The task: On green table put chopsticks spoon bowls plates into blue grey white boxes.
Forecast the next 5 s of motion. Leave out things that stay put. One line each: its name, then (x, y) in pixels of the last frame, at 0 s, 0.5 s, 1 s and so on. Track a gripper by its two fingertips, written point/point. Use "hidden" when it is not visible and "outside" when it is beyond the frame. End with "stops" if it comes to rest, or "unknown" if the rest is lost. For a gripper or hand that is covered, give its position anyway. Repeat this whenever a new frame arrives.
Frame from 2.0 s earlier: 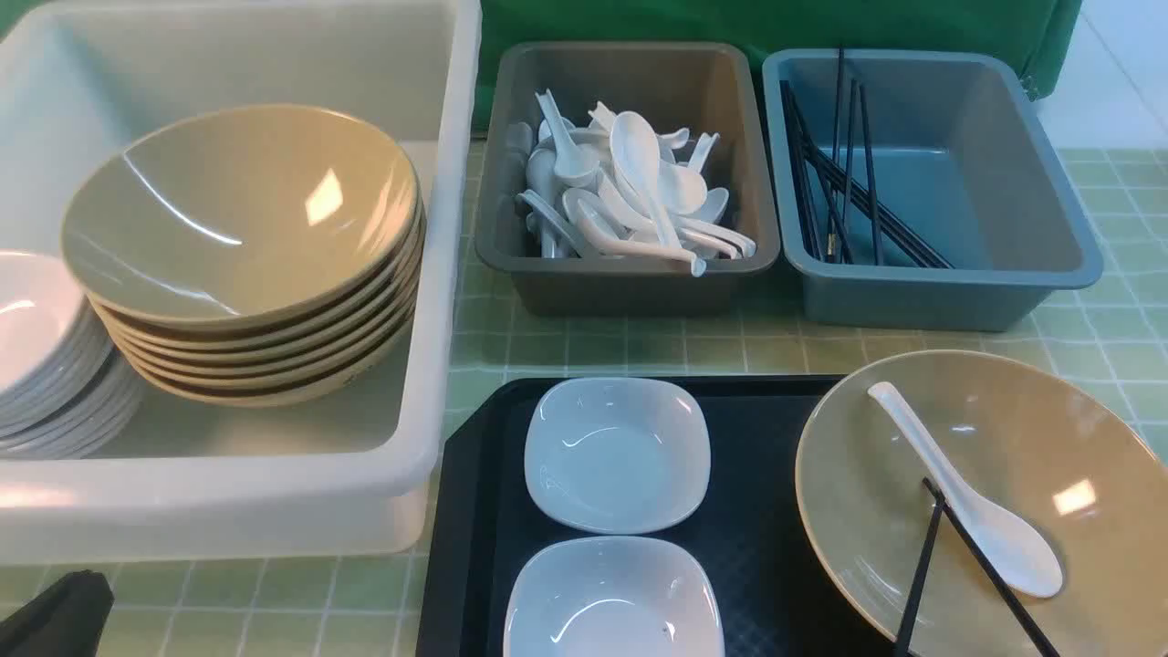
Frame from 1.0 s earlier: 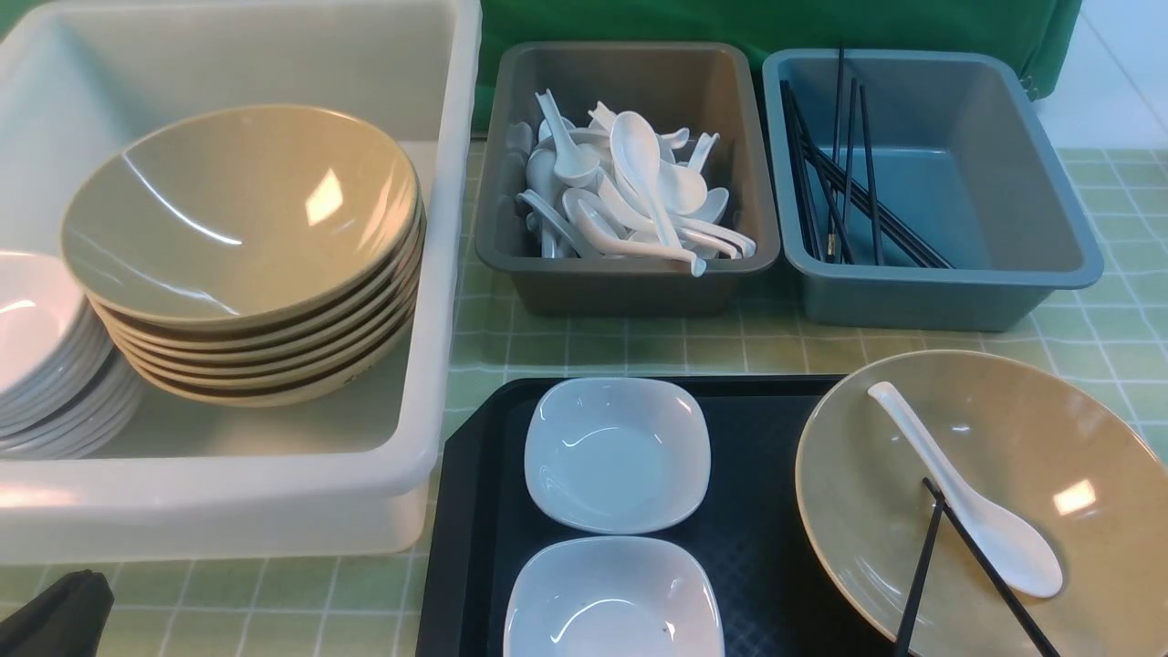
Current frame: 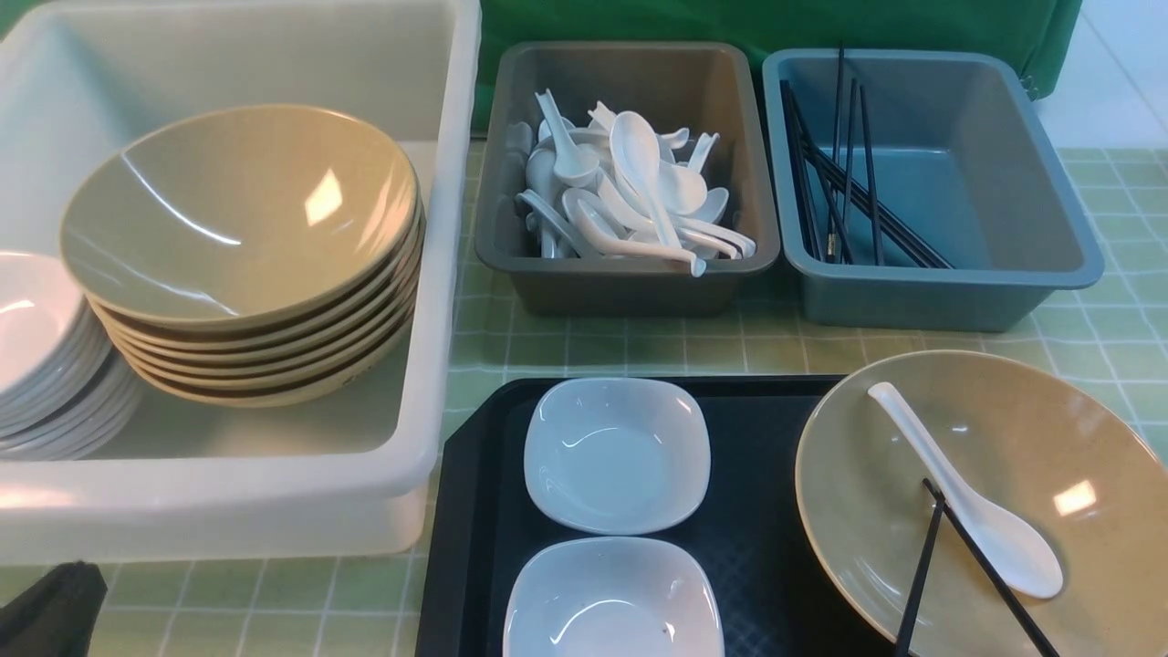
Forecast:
white soup spoon: (975, 504) (975, 504) (975, 504) (975, 504) (975, 504) (975, 504) (976, 509) (972, 519) (953, 453) (894, 288) (709, 176)
black chopstick: (914, 599) (914, 599) (914, 599) (914, 599) (914, 599) (914, 599) (916, 598) (919, 596) (924, 590) (933, 579) (933, 579)
robot's left gripper: (87, 583)/(87, 583) (22, 492)/(22, 492) outside outside (151, 303)/(151, 303) (409, 379)/(409, 379) (442, 432)/(442, 432) (442, 433)/(442, 433) (441, 443)/(441, 443) (361, 276)/(361, 276) (357, 188)/(357, 188)
robot's right gripper: outside outside outside outside outside (1002, 407)/(1037, 396) (893, 425)/(928, 411) (893, 438)/(923, 426) (903, 404)/(918, 398) (849, 171)/(865, 166) (682, 38)/(697, 39)

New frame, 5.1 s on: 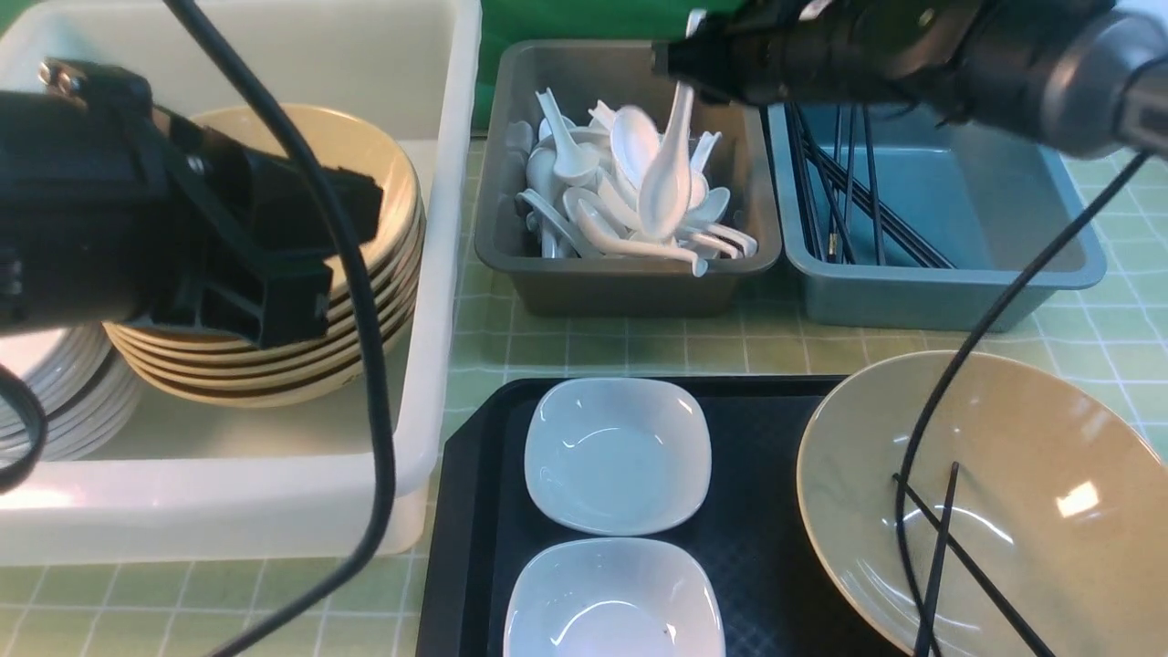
white soup spoon: (672, 153) (657, 179) stops
black chopstick: (978, 573) (978, 573) (978, 573) (972, 574) (965, 575) (958, 577) (967, 513) (942, 405) (922, 168) (860, 177) (816, 177)
black chopstick: (933, 579) (929, 579) (929, 579) (940, 571) (952, 563) (964, 555) (969, 505) (927, 383) (918, 146) (860, 163) (823, 175)
robot's left gripper: (366, 204)/(367, 204) (385, 244)/(385, 244) (385, 269)/(385, 269) (386, 284)/(386, 284) (410, 329)/(410, 329) (409, 343)/(409, 343) (409, 345)/(409, 346) (410, 333)/(410, 333) (411, 322)/(411, 322) (413, 294)/(413, 294) (396, 289)/(396, 289)
robot's right gripper: (678, 66)/(694, 68) (696, 81)/(760, 75) (858, 376)/(926, 360) (891, 547)/(980, 554) (892, 583)/(979, 582) (949, 618)/(962, 616) (933, 536)/(939, 535) (879, 372)/(886, 372) (887, 155)/(891, 156) (844, 133)/(849, 137) (857, 138)/(901, 153)

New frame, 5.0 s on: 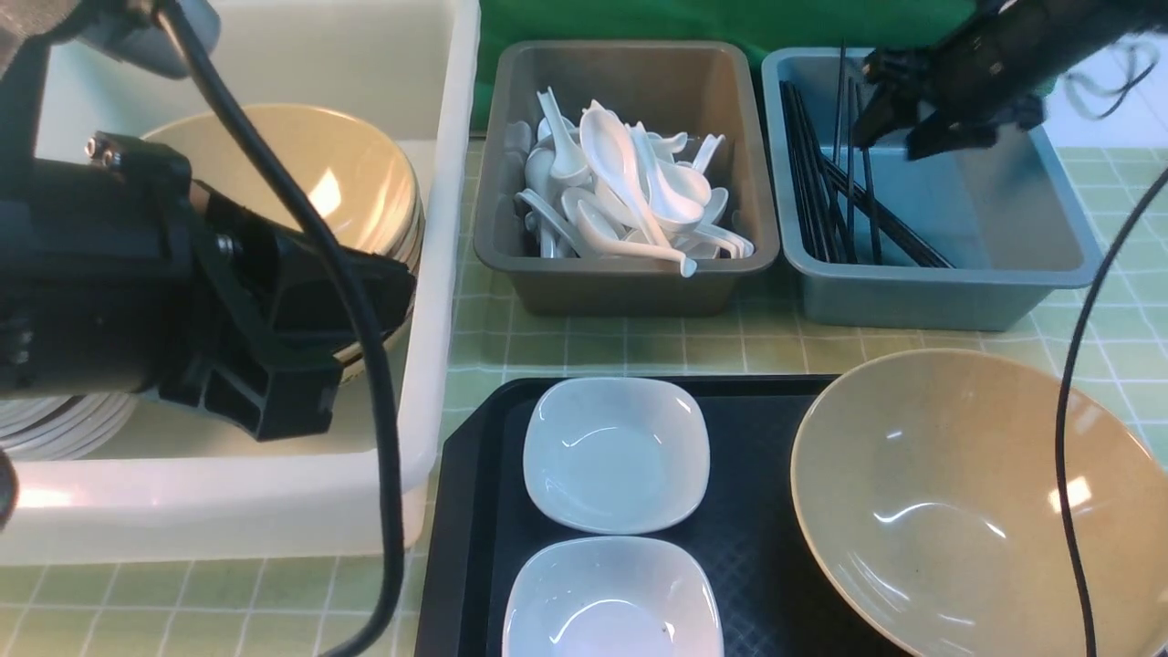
large tan bowl: (995, 516) (995, 516) (995, 516) (995, 516) (995, 516) (998, 520) (995, 524) (934, 402) (627, 160) (279, 107) (226, 179)
robot's left gripper: (396, 289)/(396, 289) (460, 356)/(460, 356) (571, 394)/(571, 394) (712, 345)/(726, 354) (697, 373)/(768, 415) (754, 331)/(829, 365) (815, 417)/(876, 433) (828, 406)/(830, 406) (510, 58)/(512, 58) (28, 181)/(30, 179) (97, 213)/(101, 211)
robot's right gripper: (857, 138)/(901, 153) outside (1125, 248)/outside outside outside outside outside outside (1040, 448)/(1043, 438) (896, 444)/(897, 433) (896, 489)/(897, 478)

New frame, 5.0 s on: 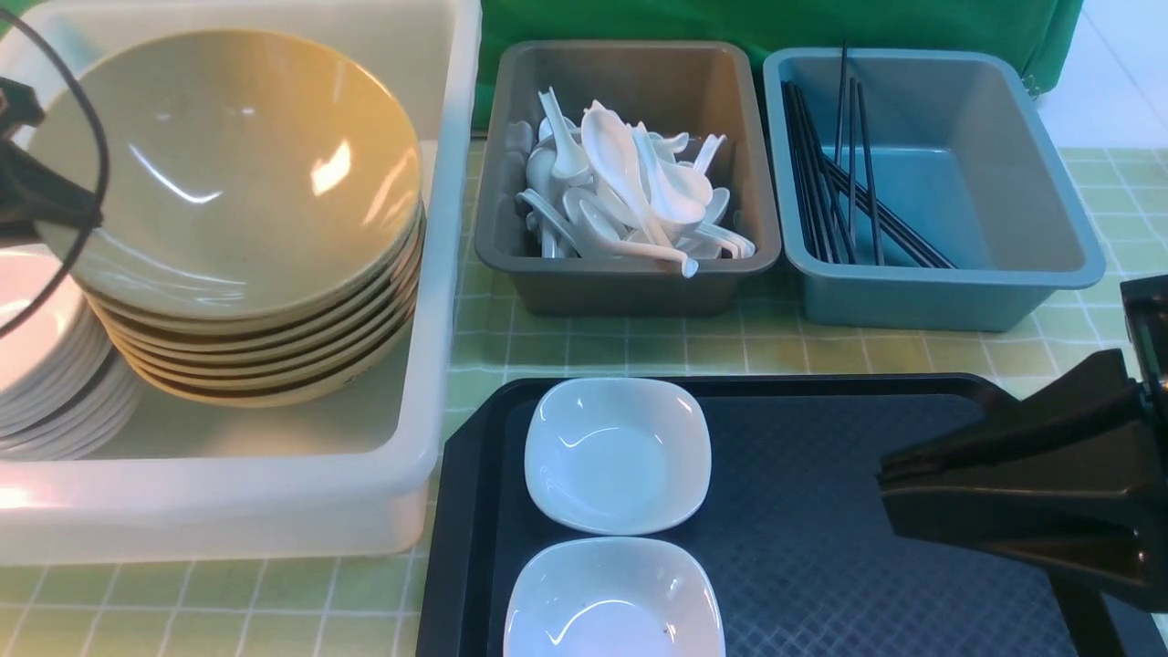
large tan bowl: (226, 177) (223, 203) stops
small white square dish: (617, 454) (617, 454) (617, 454) (617, 454) (617, 454) (617, 454) (617, 454) (617, 454) (637, 454) (794, 524) (861, 546)
robot's left gripper: (91, 212)/(94, 210) (89, 254)/(146, 208) outside/(46, 180) (413, 283)/(490, 306) (547, 384)/(628, 393) (577, 306)/(642, 328) (531, 349)/(531, 349) (553, 411)/(553, 412) (552, 416)/(552, 416) (554, 409)/(555, 410) (596, 401)/(596, 401)
robot's right gripper: (896, 488)/(896, 476) (898, 504)/(898, 492) (899, 513)/(899, 501) (900, 521)/(900, 509) (903, 545)/(903, 530) (897, 502)/(904, 491) (743, 433)/(780, 433) (685, 449)/(721, 461) (686, 454)/(693, 456) (849, 507)/(853, 509) (927, 556)/(943, 561)

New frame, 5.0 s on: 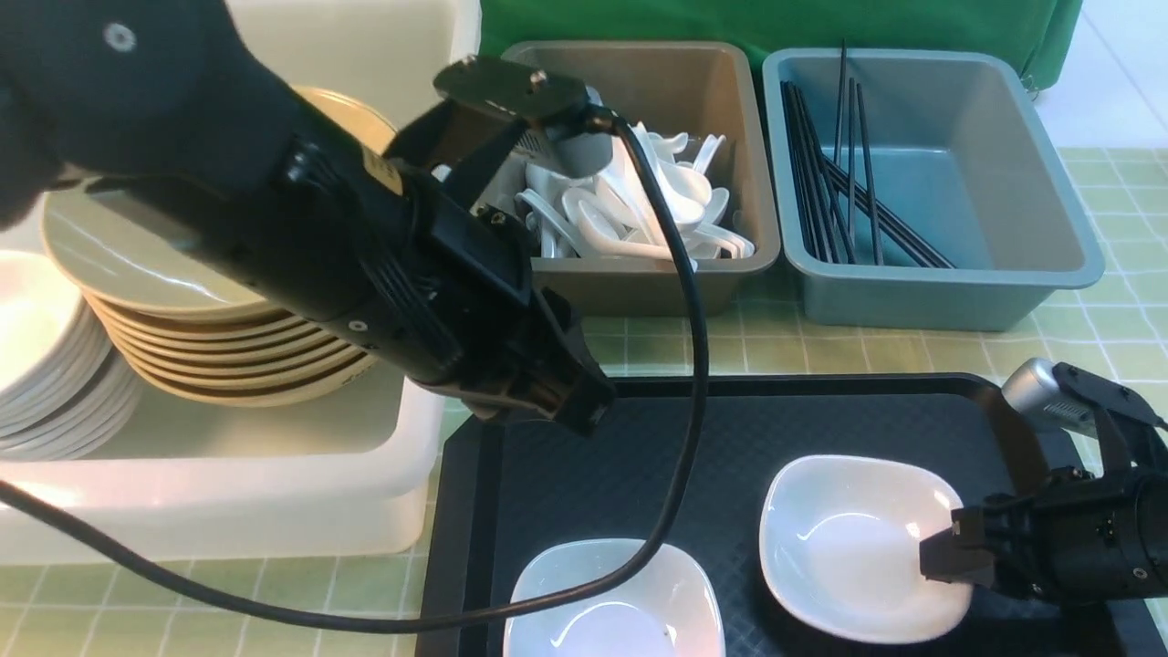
small white square dish: (865, 547) (869, 551) (869, 551) (869, 551) (870, 542) (818, 445) (584, 201) hidden (0, 265) (0, 283) (0, 306)
robot's left gripper: (595, 401)/(596, 402) (551, 367)/(579, 387) (636, 422)/(719, 466) (754, 472)/(833, 508) (787, 529)/(807, 537) (804, 396)/(806, 397) (390, 179)/(392, 179) outside outside outside outside
robot's right gripper: (926, 556)/(944, 561) (906, 590)/(979, 603) (1027, 513)/(1096, 491) (1139, 524)/(1151, 506) outside (1118, 436)/(1121, 428) (1058, 340)/(1061, 331) (730, 356)/(731, 345) (642, 400)/(643, 388) stops

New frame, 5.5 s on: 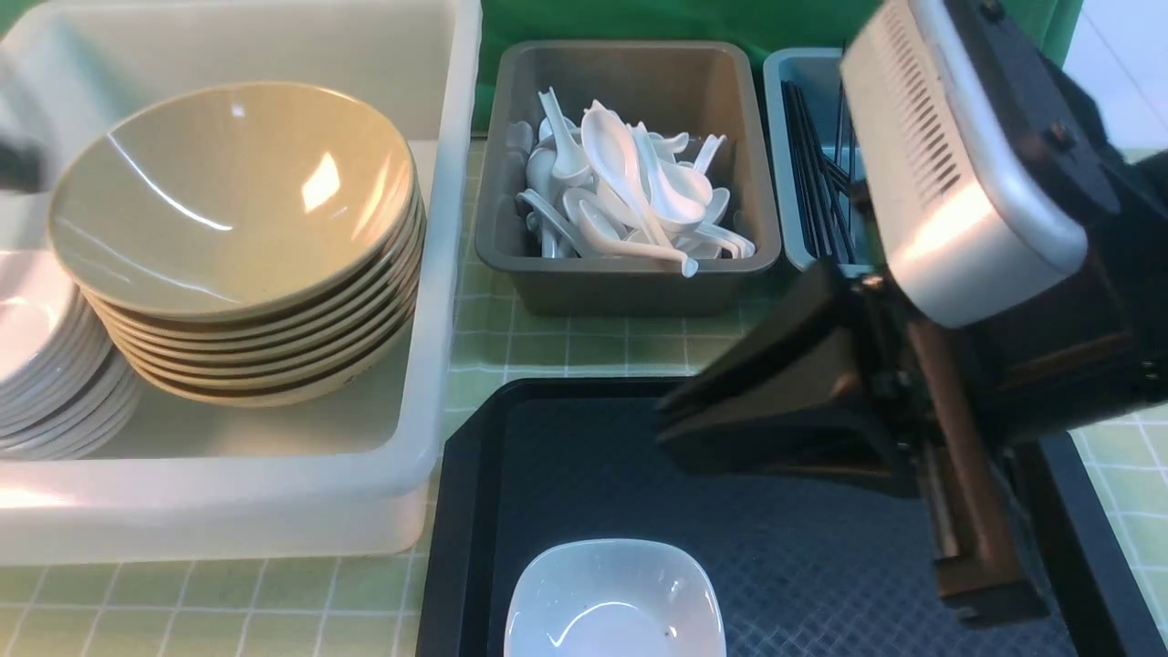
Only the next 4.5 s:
small white square dish: (613, 628) (613, 628) (613, 628) (614, 630) (618, 626) (500, 472) (299, 220) (107, 106) (0, 215) (0, 296)
robot's left gripper: outside/(40, 173) (470, 343)/(522, 394) (616, 455)/(614, 529) (607, 517)/(604, 583) (625, 563)/(626, 590) (640, 455)/(640, 457) (363, 45)/(364, 45) outside outside outside
robot's right gripper: (673, 432)/(674, 415) (922, 529)/(919, 505) outside/(1067, 627) (1116, 648)/(1109, 608) (1109, 626)/(1103, 583) (1104, 608)/(1099, 563) (993, 403)/(996, 363) (676, 373)/(678, 339) (643, 344)/(648, 304) (631, 371)/(635, 325)

